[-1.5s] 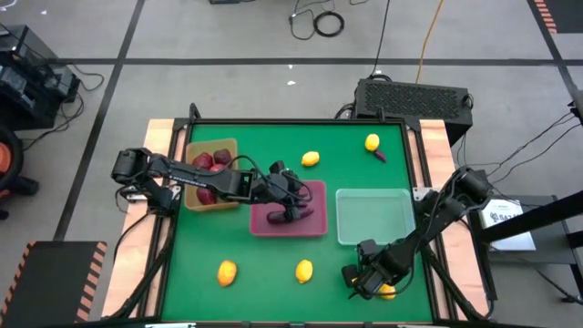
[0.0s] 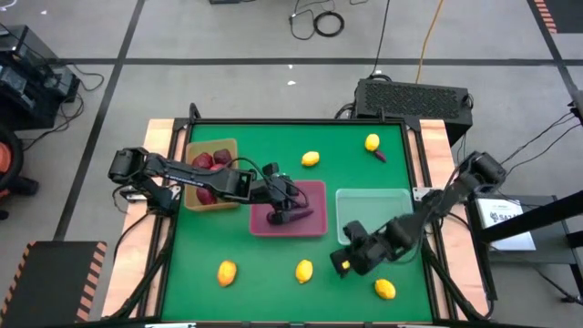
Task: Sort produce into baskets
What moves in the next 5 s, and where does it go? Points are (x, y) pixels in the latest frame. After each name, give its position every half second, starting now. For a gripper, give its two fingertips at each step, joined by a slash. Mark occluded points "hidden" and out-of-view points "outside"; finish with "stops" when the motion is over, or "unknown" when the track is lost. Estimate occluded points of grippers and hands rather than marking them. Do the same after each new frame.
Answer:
small purple eggplant: (379, 155) (379, 155) (379, 155) hidden (379, 155) (379, 155) (379, 155) hidden hidden (337, 189) (321, 217)
robot's left gripper: (293, 188)/(295, 198) (263, 191)/(266, 200) (258, 198)/(264, 205) (277, 195)/(284, 201) (283, 191)/(290, 197) (283, 194)/(290, 199) (283, 194)/(290, 200) (282, 194)/(289, 200) (281, 193)/(288, 199) (282, 194)/(289, 200) (279, 199)/(285, 206)
robot's right gripper: (341, 258)/(341, 258) (308, 201)/(308, 201) (309, 194)/(312, 190) (344, 182)/(351, 175) (373, 158)/(381, 150) (374, 159)/(387, 148) (373, 161)/(385, 150) (375, 161)/(382, 154) (369, 167)/(372, 164) (319, 191)/(321, 188) (312, 209)/(315, 202)

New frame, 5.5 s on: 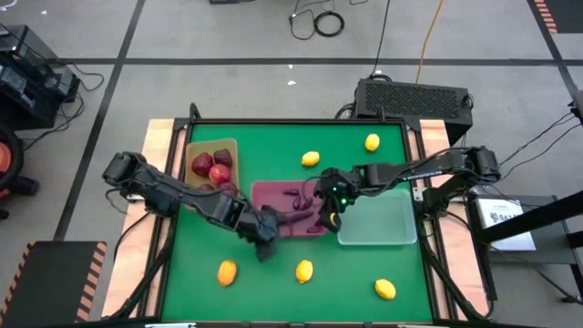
orange mango: (227, 272) (227, 272) (227, 272) (227, 272) (230, 272) (260, 249) (290, 226) (320, 205) (351, 200) (359, 212) (369, 225)
robot's left gripper: (270, 238)/(274, 246) (239, 277)/(244, 285) (222, 272)/(231, 277) (219, 267)/(234, 276) (222, 270)/(240, 280) (229, 270)/(241, 278) (280, 249)/(288, 261) (323, 198)/(330, 210) (355, 202)/(361, 210) (365, 208)/(367, 223) (365, 205)/(367, 225)
robot's right gripper: (316, 225)/(319, 215) (316, 233)/(317, 221) (313, 233)/(314, 221) (313, 233)/(314, 221) (312, 230)/(313, 218) (315, 230)/(316, 218) (341, 218)/(343, 206) (364, 206)/(371, 195) (375, 213)/(382, 202) (383, 211)/(393, 201) (384, 211)/(393, 201)

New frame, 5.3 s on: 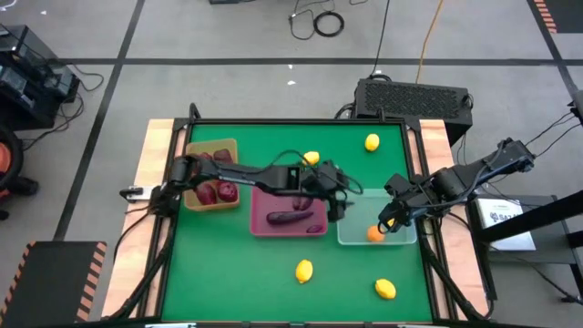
orange mango: (375, 233) (361, 226) stops
yellow lemon: (311, 159) hidden (311, 159) (311, 159) (311, 159) (313, 160) (329, 169) (359, 189) (354, 199) (350, 207) (350, 206)
robot's left gripper: (350, 182)/(355, 203) (313, 151)/(326, 165) (305, 144)/(319, 156) (307, 147)/(319, 160) (308, 151)/(318, 164) (306, 158)/(313, 166) (324, 164)/(330, 172) (360, 191)/(363, 203) (357, 192)/(362, 206) (354, 191)/(359, 209) (345, 198)/(349, 216)
robot's right gripper: (384, 211)/(393, 201) (381, 210)/(390, 200) (379, 209)/(388, 198) (378, 209)/(387, 199) (378, 212)/(387, 201) (377, 212)/(386, 201) (377, 212)/(386, 201) (377, 211)/(385, 201) (373, 210)/(382, 200) (373, 216)/(381, 206) (372, 236)/(378, 226)

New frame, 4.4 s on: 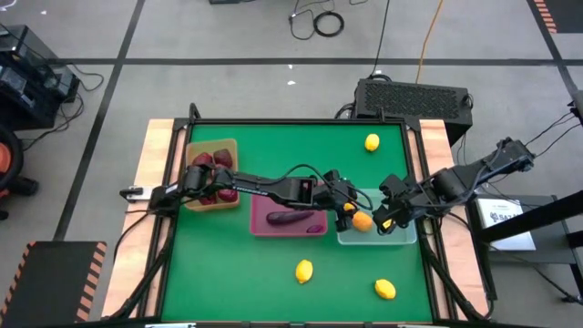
robot's left gripper: (354, 191)/(359, 209) (350, 197)/(355, 215) (322, 196)/(324, 215) (302, 176)/(305, 197) (285, 170)/(297, 187) (299, 202)/(311, 218) (300, 204)/(310, 224) (294, 205)/(303, 225) (295, 204)/(303, 224) (295, 204)/(303, 225) (303, 202)/(311, 224)
robot's right gripper: (373, 213)/(382, 203) (371, 230)/(377, 220) (358, 265)/(363, 255) (348, 293)/(353, 283) (375, 292)/(380, 277) (382, 282)/(388, 265) (375, 291)/(389, 276) (377, 299)/(393, 285) (379, 295)/(393, 286) (377, 294)/(386, 286) (371, 240)/(381, 230)

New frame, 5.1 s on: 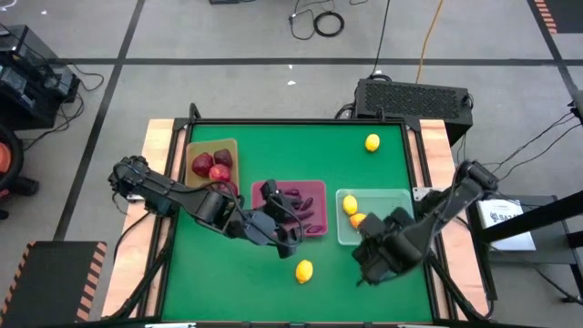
robot's left gripper: (304, 202)/(311, 224) (304, 206)/(311, 228) (306, 210)/(313, 231) (312, 231)/(317, 252) (311, 246)/(316, 265) (311, 257)/(308, 277) (307, 259)/(307, 278) (289, 246)/(292, 265) (249, 216)/(252, 235) (243, 212)/(249, 230) (243, 213)/(249, 231)
robot's right gripper: (369, 235)/(379, 226) (382, 215)/(394, 207) (377, 219)/(394, 208) (356, 231)/(372, 222) (336, 256)/(346, 246) (331, 267)/(338, 256) (322, 282)/(330, 271) (323, 292)/(324, 273) (311, 278)/(304, 253) (301, 279)/(291, 258) (308, 284)/(296, 266)

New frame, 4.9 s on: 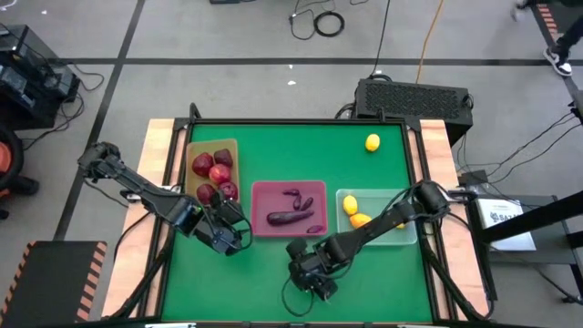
robot's left gripper: (243, 213)/(249, 230) (243, 212)/(249, 230) (247, 211)/(253, 229) (262, 206)/(269, 222) (268, 205)/(276, 221) (272, 208)/(279, 224) (273, 213)/(278, 230) (271, 228)/(272, 246) (277, 194)/(283, 210) (277, 182)/(285, 195) (278, 185)/(285, 199)
robot's right gripper: (307, 285)/(295, 266) (309, 282)/(299, 267) (324, 270)/(320, 258) (354, 233)/(354, 220) (382, 213)/(390, 204) (382, 208)/(395, 199) (380, 207)/(396, 197) (361, 191)/(380, 186) (364, 138)/(382, 137) (364, 138)/(380, 138) (365, 144)/(378, 144)

